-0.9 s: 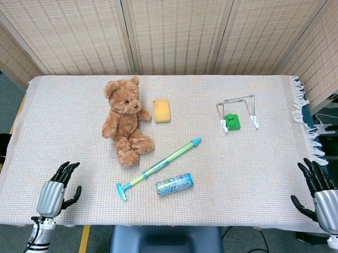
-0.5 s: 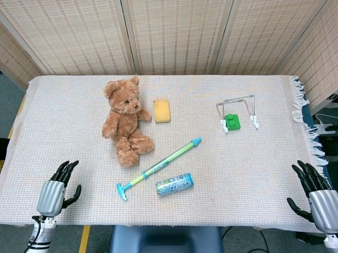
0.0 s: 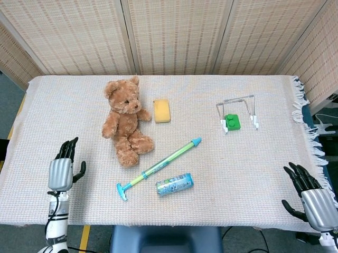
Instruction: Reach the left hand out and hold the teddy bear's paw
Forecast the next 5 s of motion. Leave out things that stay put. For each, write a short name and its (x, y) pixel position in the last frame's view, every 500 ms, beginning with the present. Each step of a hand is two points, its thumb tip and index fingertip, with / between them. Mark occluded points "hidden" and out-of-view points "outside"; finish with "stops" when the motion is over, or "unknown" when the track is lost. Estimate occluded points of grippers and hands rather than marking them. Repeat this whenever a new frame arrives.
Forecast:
left robot hand: (83, 162)/(77, 138) (100, 148)/(93, 125) (108, 142)/(97, 120) (116, 137)/(104, 116) (116, 137)/(104, 116) (113, 136)/(103, 116) (112, 136)/(106, 118) (113, 136)/(107, 119) stops
right robot hand: (283, 201)/(284, 168) (285, 200)/(287, 167) (288, 198)/(294, 164) stops

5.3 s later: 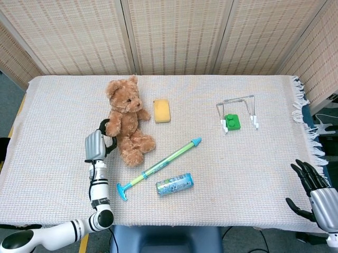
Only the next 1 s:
left robot hand: (114, 137)/(109, 120) (112, 139)/(107, 122) (100, 154)/(98, 130)

